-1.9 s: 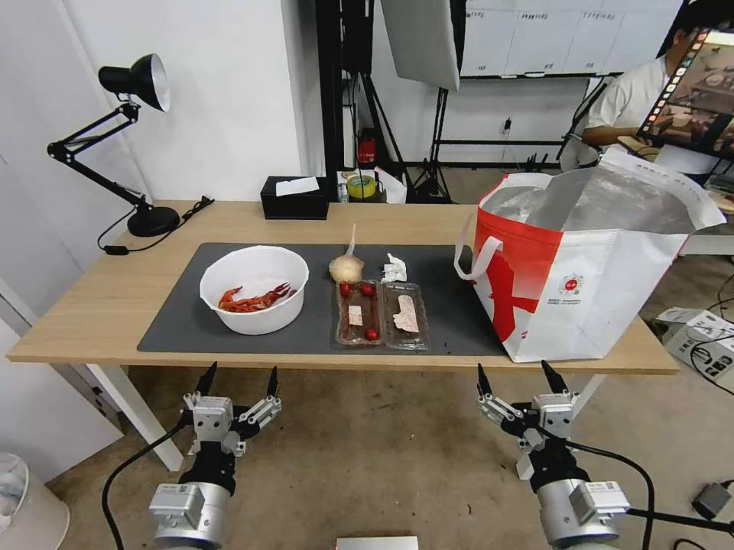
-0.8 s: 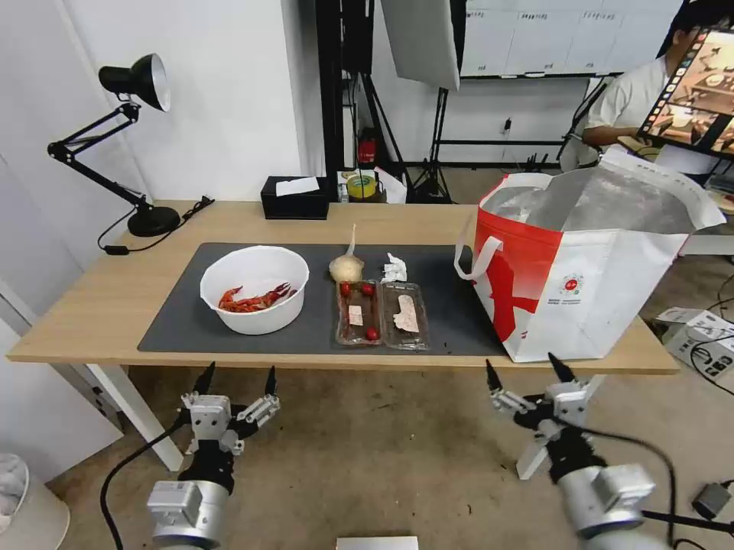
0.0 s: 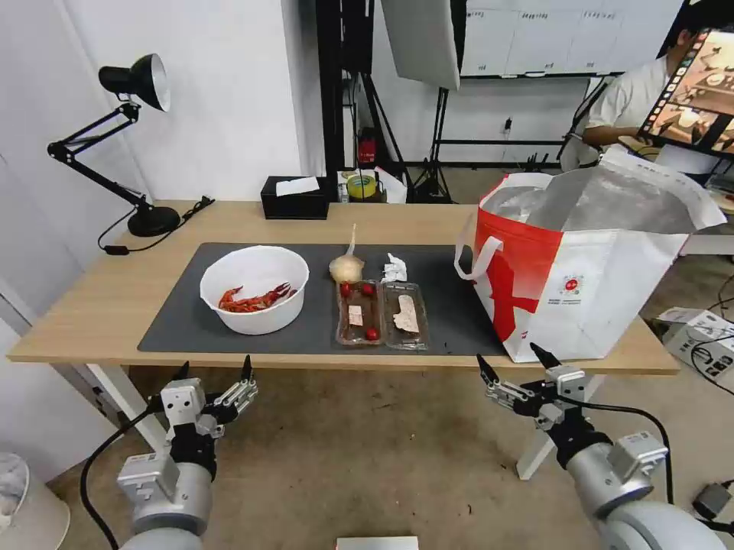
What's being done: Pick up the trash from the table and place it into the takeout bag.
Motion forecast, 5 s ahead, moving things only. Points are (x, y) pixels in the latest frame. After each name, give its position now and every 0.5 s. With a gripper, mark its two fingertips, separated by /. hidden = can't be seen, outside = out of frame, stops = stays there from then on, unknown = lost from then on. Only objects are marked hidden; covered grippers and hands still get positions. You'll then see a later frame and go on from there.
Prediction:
robot's left gripper: (186, 367)/(249, 358) (189, 364)/(251, 355) (198, 356)/(259, 349) (195, 357)/(256, 351) (191, 361)/(253, 355) (189, 371)/(251, 366) (190, 376)/(252, 372) stops
robot's right gripper: (533, 348)/(479, 358) (529, 347)/(476, 355) (520, 343)/(469, 350) (484, 355)/(449, 341) (431, 351)/(417, 317) (406, 355)/(393, 317) (400, 356)/(387, 317) (391, 357)/(380, 317) stops

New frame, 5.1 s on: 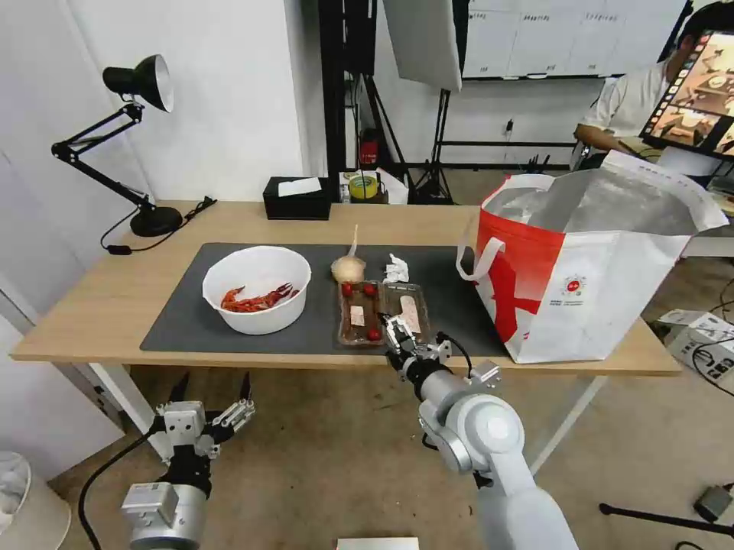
clear plastic clamshell box: (384, 315) (384, 315) (384, 315) (384, 312) (384, 309) (382, 306) (374, 304) (366, 308) (360, 311) stops
robot's right gripper: (391, 357)/(380, 317) (396, 356)/(386, 316) (396, 353)/(386, 312) (402, 347)/(390, 308) (411, 336)/(391, 302) (416, 319)/(394, 287) (399, 306)/(378, 273) (368, 309)/(346, 275) (368, 304)/(343, 273) (379, 257)/(352, 265) (361, 268)/(356, 270)

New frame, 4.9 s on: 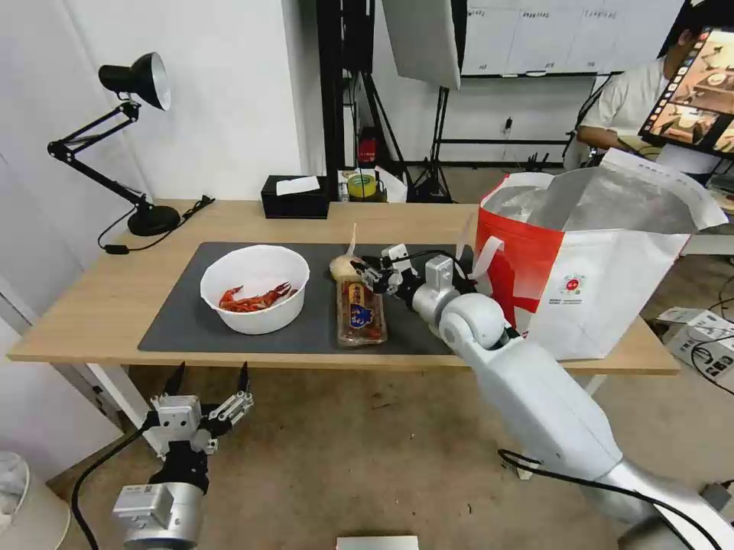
robot's left gripper: (182, 367)/(247, 365) (208, 361)/(266, 359) (269, 337)/(306, 320) (301, 341)/(327, 318) (308, 330)/(334, 308) (322, 328)/(348, 306) (326, 326)/(353, 305) (322, 328)/(352, 309) (326, 328)/(357, 311) (331, 327)/(356, 313) (343, 322)/(350, 318)
robot's right gripper: (362, 261)/(354, 264) (363, 279)/(363, 279) (364, 282)/(364, 282) (358, 283)/(358, 283) (364, 282)/(364, 282) stops

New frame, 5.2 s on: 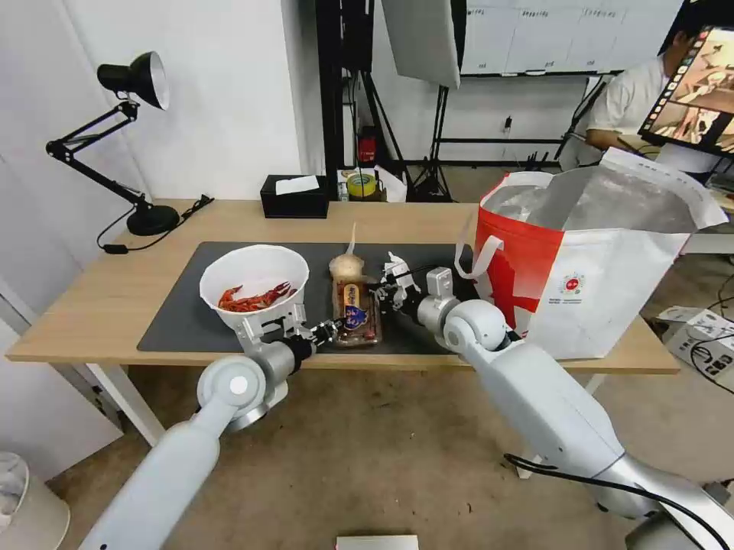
clear plastic clamshell box: (357, 312) (356, 312) (355, 305) (354, 291) (359, 269) (380, 236) (435, 174) (501, 162) (539, 159) (562, 167) hidden
robot's left gripper: (345, 320)/(346, 320) (346, 321)/(346, 321) (346, 316)/(346, 316) (343, 298)/(343, 298) (343, 284)/(343, 284) (364, 244)/(364, 243) (419, 183)/(420, 183) (491, 178)/(491, 178) (527, 168)/(527, 168) (544, 183)/(544, 183) (536, 204)/(565, 202)
robot's right gripper: (366, 287)/(366, 287) (366, 288)/(366, 288) (369, 264)/(369, 264) (441, 295)/(435, 297) (488, 335)/(457, 343) (512, 370)/(465, 381) (507, 384)/(460, 396) (503, 389)/(455, 400) (500, 391)/(453, 402) (497, 394)/(451, 405) (495, 396)/(449, 406)

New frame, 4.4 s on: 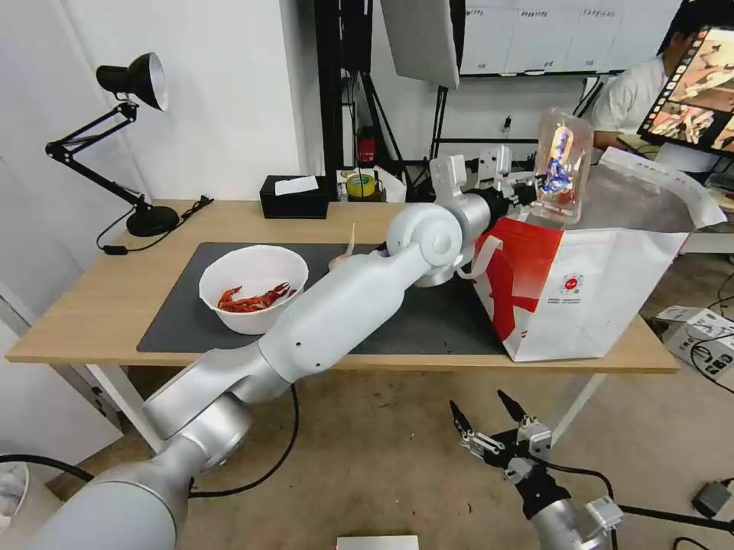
robot's left gripper: (545, 178)/(546, 178) (538, 202)/(561, 200) (490, 174)/(541, 165) (398, 215)/(444, 229) (309, 259)/(354, 288) (246, 298)/(295, 318) (202, 340)/(256, 347) (204, 359)/(257, 365) (206, 367)/(258, 373) (206, 359)/(258, 366) (208, 360)/(259, 366)
robot's right gripper: (499, 394)/(452, 405) (495, 395)/(449, 406) (492, 391)/(446, 403) (488, 385)/(442, 398) (482, 387)/(434, 400) (495, 389)/(445, 400) (494, 392)/(444, 402) (499, 389)/(448, 397) (500, 385)/(449, 393) (468, 328)/(420, 341) (446, 287)/(402, 303)

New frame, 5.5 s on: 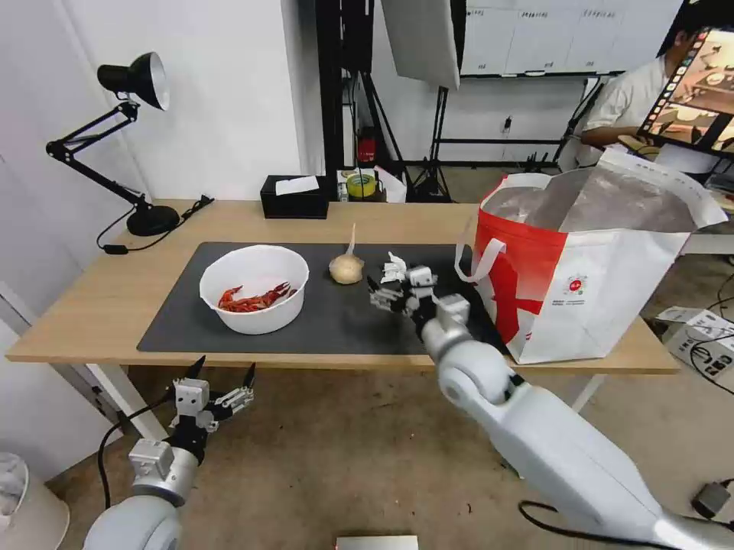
crumpled white tissue: (395, 269) hidden hidden hidden hidden (395, 269) hidden hidden hidden (423, 187) (545, 142)
robot's left gripper: (203, 360)/(255, 366) (204, 366)/(255, 372) (204, 365)/(256, 371) (208, 363)/(259, 369) (210, 362)/(261, 370) (214, 364)/(265, 372) (218, 364)/(269, 372) (219, 364)/(269, 372) (218, 364)/(268, 371) (217, 363)/(268, 371) (227, 362)/(277, 371)
robot's right gripper: (413, 265)/(369, 276) (422, 252)/(380, 255) (412, 259)/(373, 261) (415, 256)/(376, 257) (417, 258)/(379, 259) (419, 263)/(381, 265) (410, 265)/(386, 266) (396, 258)/(394, 258) (393, 227)/(392, 227) (404, 184)/(404, 184) (553, 127)/(553, 127)

